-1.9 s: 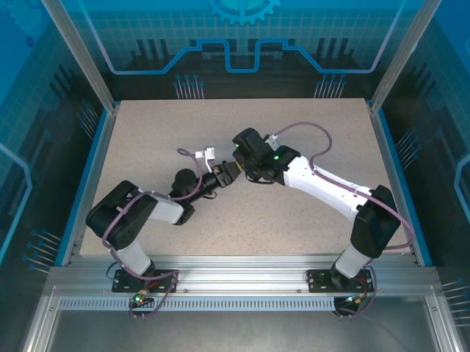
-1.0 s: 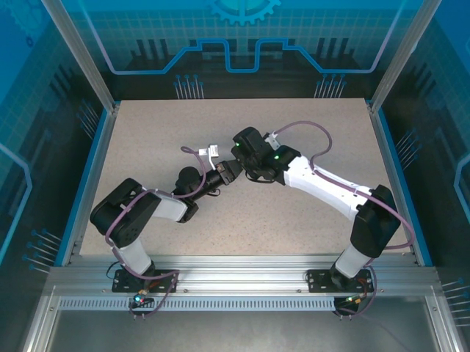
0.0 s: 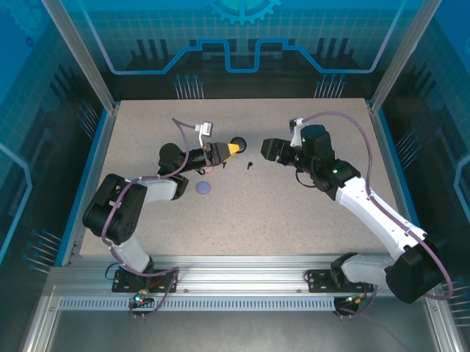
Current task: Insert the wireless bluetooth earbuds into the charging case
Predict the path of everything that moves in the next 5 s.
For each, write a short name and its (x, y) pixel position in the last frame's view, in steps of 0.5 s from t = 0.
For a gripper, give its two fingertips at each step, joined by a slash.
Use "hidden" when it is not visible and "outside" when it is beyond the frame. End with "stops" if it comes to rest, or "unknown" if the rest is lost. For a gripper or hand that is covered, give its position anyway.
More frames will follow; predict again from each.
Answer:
black charging case: (238, 145) (240, 148) (242, 151) (242, 150) (243, 152) (244, 151) (244, 151) (244, 149) (244, 146) (247, 140) (261, 137)
robot's left gripper: (239, 148)/(238, 148) (242, 154)/(241, 153) (242, 155)/(242, 154) (242, 154)/(241, 153) (244, 155)/(243, 155) (245, 155)/(244, 154) (245, 154)/(245, 154) (246, 154)/(246, 153) (245, 151)/(245, 150) (241, 150)/(246, 152) (222, 132)/(239, 137)
robot's right gripper: (264, 145)/(279, 147) (247, 150)/(259, 147) (247, 148)/(257, 146) (258, 149)/(267, 149) (251, 150)/(257, 150) (251, 152)/(257, 152) (250, 153)/(255, 152) (251, 152)/(253, 152) (251, 148)/(251, 148) (254, 143)/(254, 143) (270, 138)/(270, 138)

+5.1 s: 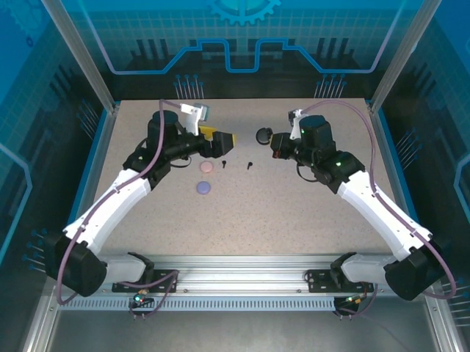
black charging case: (264, 136) (268, 132) (260, 132) (253, 131) (246, 135) (242, 138) (240, 143) (241, 144) (240, 140) stops
robot's left gripper: (216, 131)/(235, 137) (191, 129)/(215, 133) (192, 127)/(215, 130) (196, 125)/(219, 128) (202, 123)/(226, 129) (210, 118)/(231, 127) (217, 121)/(235, 130) (220, 124)/(232, 132) (227, 133)/(234, 140) (234, 138)/(238, 143) (236, 139)/(239, 144)
robot's right gripper: (273, 139)/(273, 139) (277, 135)/(277, 135) (271, 141)/(271, 141) (263, 133)/(263, 133) (254, 135)/(254, 135) (250, 137)/(250, 137) (248, 140)/(248, 140) (249, 142)/(249, 142) (249, 134)/(249, 134) (245, 135)/(245, 135) (246, 136)/(246, 136)

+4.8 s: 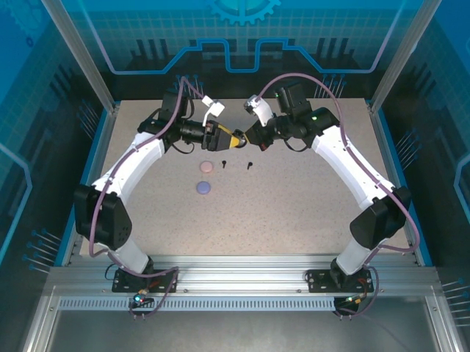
black charging case: (239, 139) (239, 139) (239, 138) (235, 134) (216, 120) (199, 112) (195, 111) stops
robot's left gripper: (235, 138)/(239, 143) (238, 141)/(240, 145) (239, 142)/(240, 144) (236, 139)/(237, 140) (215, 124)/(218, 126) (197, 114)/(202, 115) stops
robot's right gripper: (245, 136)/(245, 136) (246, 136)/(246, 136) (246, 135)/(246, 135) (248, 131)/(259, 125) (238, 138)/(251, 138) (220, 152)/(232, 152) (219, 160)/(227, 160) stops

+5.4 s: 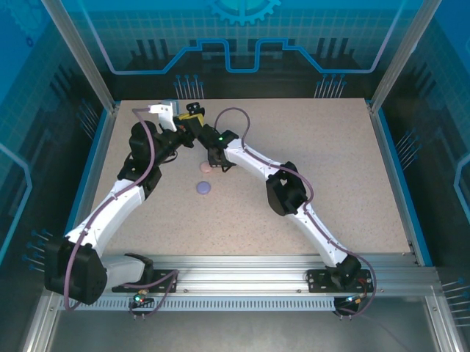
black charging case: (195, 111) (199, 111) (201, 113) (203, 115) (213, 123) (223, 130) (228, 135) stops
robot's left gripper: (196, 115)/(200, 116) (201, 115)/(204, 116) (203, 120)/(207, 122) (204, 120)/(208, 122) (210, 124)/(213, 127) (226, 136)/(228, 140) (229, 139)/(231, 143) stops
robot's right gripper: (221, 163)/(224, 163) (224, 161)/(227, 161) (228, 131)/(231, 131) (237, 112)/(240, 112) (240, 107)/(244, 106) (232, 119)/(236, 118) (229, 124)/(232, 122) (228, 126)/(231, 124) (228, 127)/(231, 125) (225, 129)/(228, 128) (227, 130)/(229, 128)

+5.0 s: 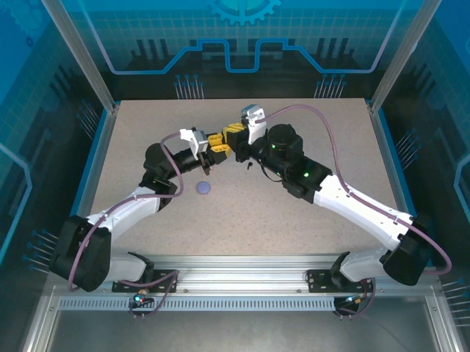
black charging case: (229, 135) (229, 135) (228, 131) (229, 131) (225, 132) (221, 130) stops
black earbud: hidden hidden hidden (226, 134) (223, 135) (219, 134) stops
robot's left gripper: (230, 139)/(232, 144) (229, 139)/(232, 144) (228, 134)/(230, 139) (229, 134)/(231, 139) (225, 136)/(228, 140) (221, 133)/(224, 138) stops
robot's right gripper: (227, 130)/(229, 128) (223, 136)/(229, 132) (215, 131)/(231, 122) (252, 107)/(270, 103) (257, 131)/(274, 134) (249, 146)/(263, 150) (244, 152)/(256, 156) (243, 162)/(253, 164) (244, 163)/(252, 164) stops

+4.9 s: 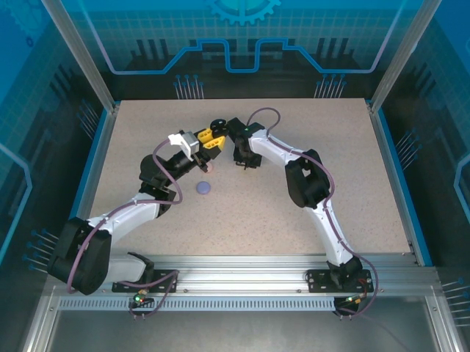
black charging case: (220, 128) (220, 128) (220, 128) (225, 130) (229, 134) stops
black earbud: (217, 132) (217, 132) (217, 132) (222, 134) (226, 137) stops
robot's left gripper: (219, 132)/(223, 136) (219, 132)/(223, 136) (219, 132)/(223, 137) (225, 135)/(227, 139) (230, 137)/(232, 142) (231, 137)/(233, 143) stops
robot's right gripper: (244, 165)/(250, 166) (249, 166)/(253, 167) (257, 130)/(262, 131) (253, 112)/(258, 112) (238, 127)/(242, 124) (234, 129)/(239, 126) (231, 130)/(235, 128) (233, 129)/(236, 127) (233, 131)/(235, 129) (234, 136)/(236, 134) (236, 133)/(238, 132)

